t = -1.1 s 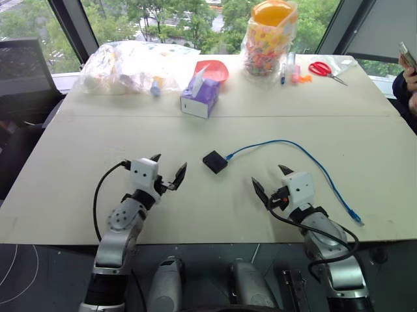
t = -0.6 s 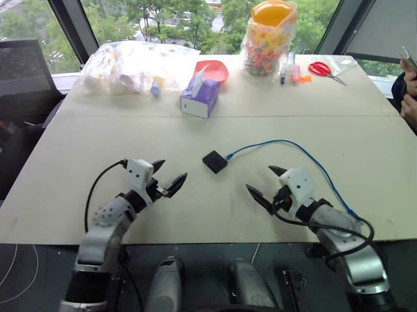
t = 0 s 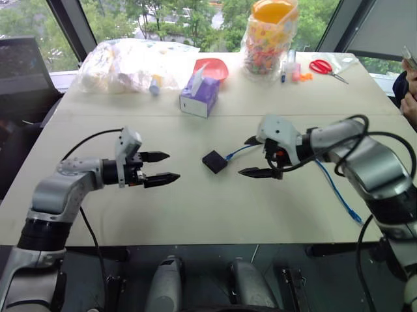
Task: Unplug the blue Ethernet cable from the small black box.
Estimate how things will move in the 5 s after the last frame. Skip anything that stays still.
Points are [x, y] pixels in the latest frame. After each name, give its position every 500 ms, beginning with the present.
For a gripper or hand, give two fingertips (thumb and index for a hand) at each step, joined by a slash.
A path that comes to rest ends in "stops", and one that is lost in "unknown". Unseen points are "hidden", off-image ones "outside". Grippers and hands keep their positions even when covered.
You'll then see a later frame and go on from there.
small black box: [215, 162] [213, 162] [210, 160] [203, 149] [208, 139] [204, 142] [196, 147] [188, 151] [186, 148] stops
blue Ethernet cable: [311, 158] [309, 157] [307, 156] [302, 157] [301, 163] [300, 165] [295, 168] [291, 171] [288, 172] stops
smartphone: [410, 58] [409, 59] [406, 62] [400, 64] [407, 66] [408, 66] [409, 66] [410, 67] [410, 67] [408, 70] [404, 79]
left gripper: [170, 156]/[180, 175] [167, 145]/[179, 165] [158, 141]/[174, 160] [166, 135]/[182, 153] [189, 129]/[203, 146] [201, 127]/[211, 142] [197, 136]/[202, 149] [193, 145]/[193, 156] [190, 141]/[190, 152] stops
right gripper: [244, 144]/[238, 172] [229, 145]/[232, 163] [222, 154]/[227, 164] [215, 150]/[217, 153] [219, 144]/[220, 139] [216, 148]/[217, 141] [220, 146]/[219, 158] [223, 144]/[220, 175] [207, 150]/[204, 163] [202, 150]/[199, 160] [203, 153]/[199, 159]
human hand on the left: [415, 73]/[403, 61] [414, 73]/[401, 61] [409, 74]/[396, 62] [401, 73]/[389, 62] [411, 78]/[398, 66] [412, 78]/[399, 66] [414, 79]/[402, 68] [415, 80]/[404, 70] [414, 80]/[403, 73] [410, 79]/[396, 79] [406, 86]/[393, 84]
human hand on the right: [407, 95]/[402, 101] [405, 93]/[399, 99] [402, 93]/[397, 98] [402, 93]/[394, 93] [405, 95]/[398, 100] [405, 96]/[399, 101] [407, 97]/[400, 102] stops

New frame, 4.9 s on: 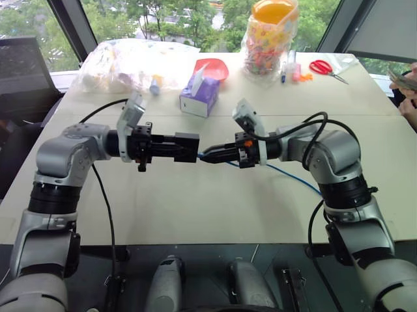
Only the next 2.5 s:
small black box: [186, 148] [186, 149] [177, 144] [201, 157] [200, 153] [200, 149]
blue Ethernet cable: [287, 174] [287, 174] [307, 170] [313, 167] [311, 165] [310, 163]
left gripper: [191, 141]/[190, 152] [191, 142]/[190, 153] [182, 138]/[180, 148] [204, 152]/[207, 161] [194, 148]/[203, 161] [184, 144]/[200, 161]
right gripper: [203, 153]/[199, 159] [203, 154]/[199, 160] [225, 137]/[223, 141] [223, 135]/[220, 142] [236, 150]/[225, 162] [248, 165]/[231, 181]
human hand on the left: [405, 86]/[391, 85] [410, 88]/[399, 82] [409, 87]/[395, 80] [412, 88]/[400, 81] [409, 87]/[396, 80] [407, 86]/[392, 79]

